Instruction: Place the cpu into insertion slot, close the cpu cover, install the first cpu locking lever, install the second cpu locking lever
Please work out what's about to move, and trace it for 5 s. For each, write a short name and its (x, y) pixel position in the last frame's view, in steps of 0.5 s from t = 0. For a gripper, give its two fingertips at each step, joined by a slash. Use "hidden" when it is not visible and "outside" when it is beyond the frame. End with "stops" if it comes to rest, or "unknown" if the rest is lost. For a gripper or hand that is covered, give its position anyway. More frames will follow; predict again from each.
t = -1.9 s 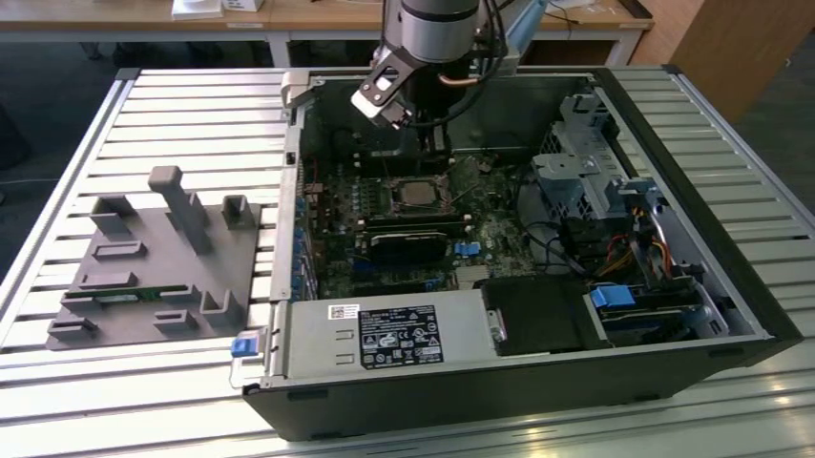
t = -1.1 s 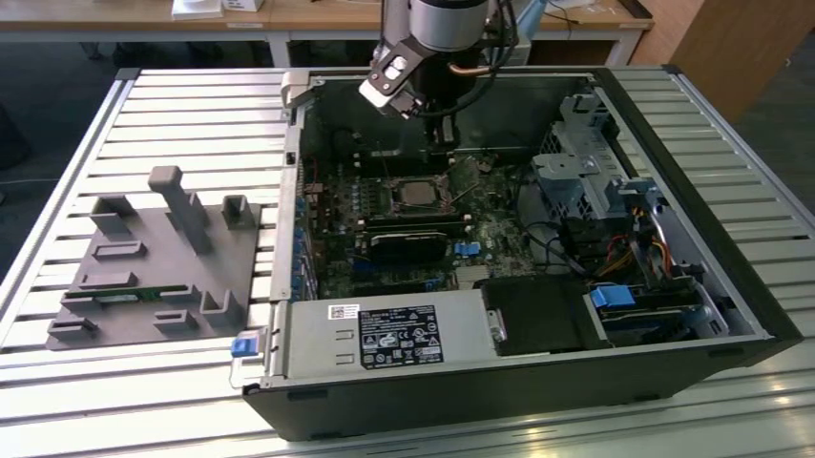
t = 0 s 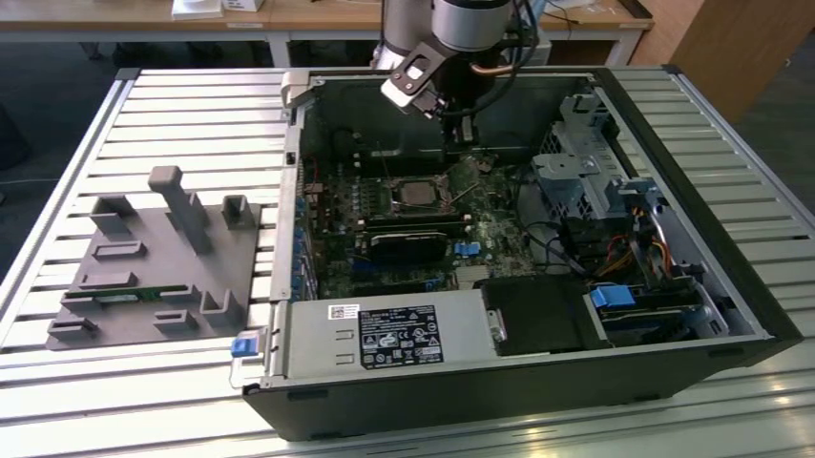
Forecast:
gripper: (454, 183)/(454, 183) (457, 183)/(457, 183) (458, 183)/(458, 183) (458, 183)/(458, 183) (460, 183)/(460, 182) (463, 182)/(463, 182) (466, 182)/(466, 182) (469, 182)/(469, 181) (472, 181)/(472, 181) (477, 181)/(476, 181) (481, 181)/(481, 181)

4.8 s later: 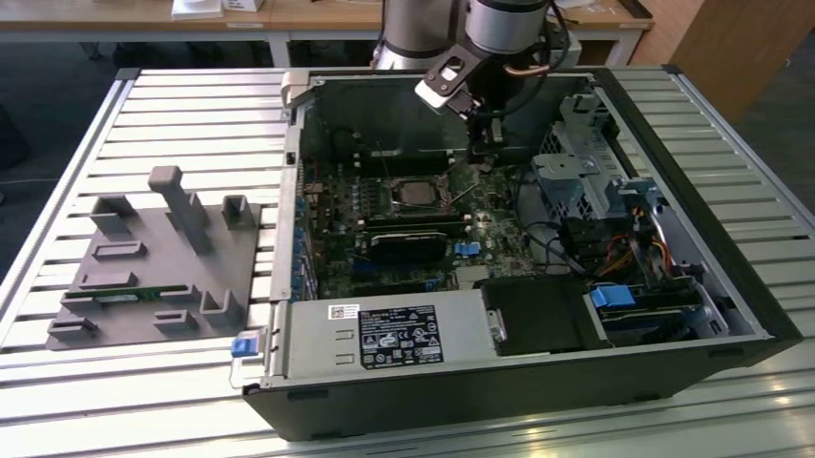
gripper: (479, 181)/(479, 181) (483, 181)/(483, 181) (486, 182)/(486, 182) (490, 182)/(490, 182) (493, 182)/(493, 182) (495, 182)/(495, 182) (496, 184)/(495, 184) stops

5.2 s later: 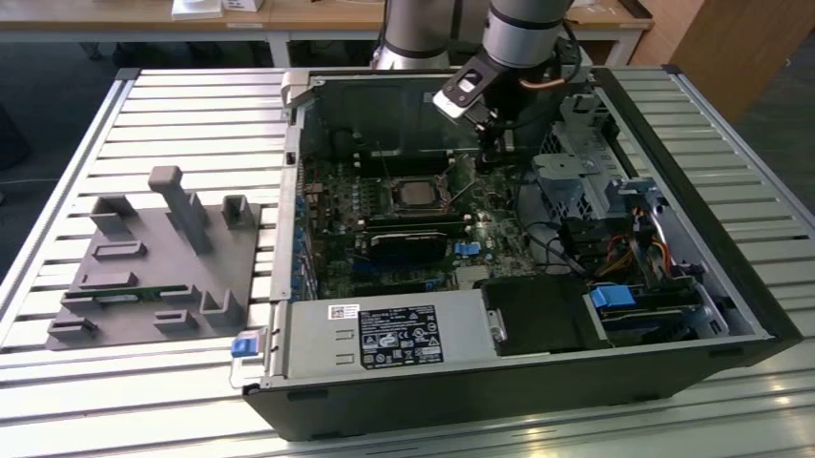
gripper: (490, 187)/(489, 186) (489, 187)/(489, 187) (488, 187)/(488, 187) (486, 187)/(486, 187) (484, 187)/(484, 187) (482, 188)/(482, 187) (480, 188)/(480, 188) (477, 188)/(477, 188) (473, 189)/(473, 188) (470, 189)/(470, 189) (466, 190)/(466, 189)

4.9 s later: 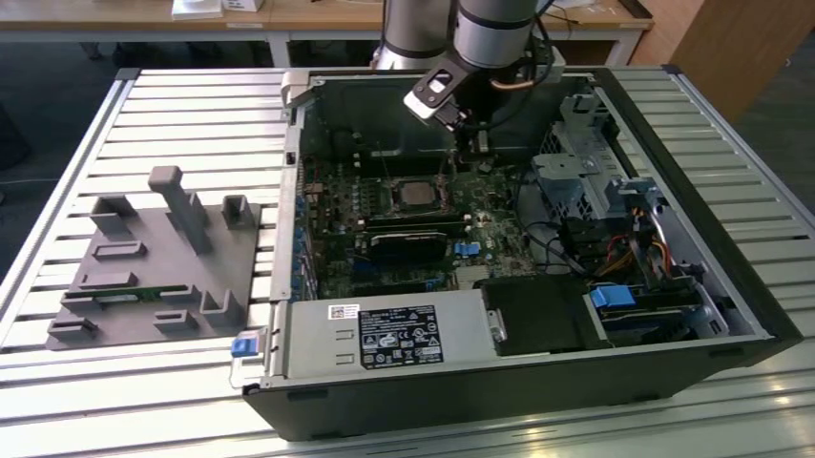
metal cpu locking lever: (447, 188) (443, 188) (436, 194) (427, 204) stops
gripper: (467, 190)/(467, 189) (463, 190)/(463, 190) (460, 190)/(460, 190) (457, 192)/(457, 191) (456, 193)/(456, 193) stops

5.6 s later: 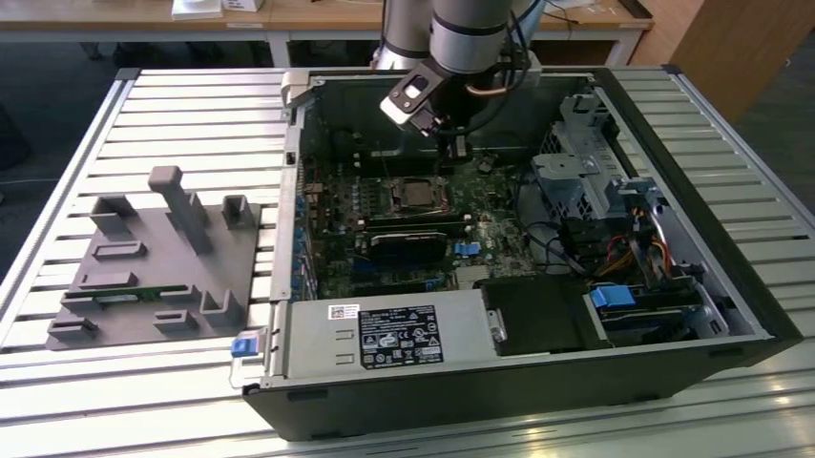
hooked cpu locking lever: (436, 162) (433, 162) (430, 163) (427, 165) (423, 167) (420, 170) (416, 173) stops
gripper: (449, 195)/(449, 194) (445, 197)/(445, 196) (440, 200)/(440, 200) (438, 204)/(438, 203) (430, 206)/(430, 206) (422, 208)/(422, 208) (417, 210)/(417, 209) (413, 211)/(413, 211) stops

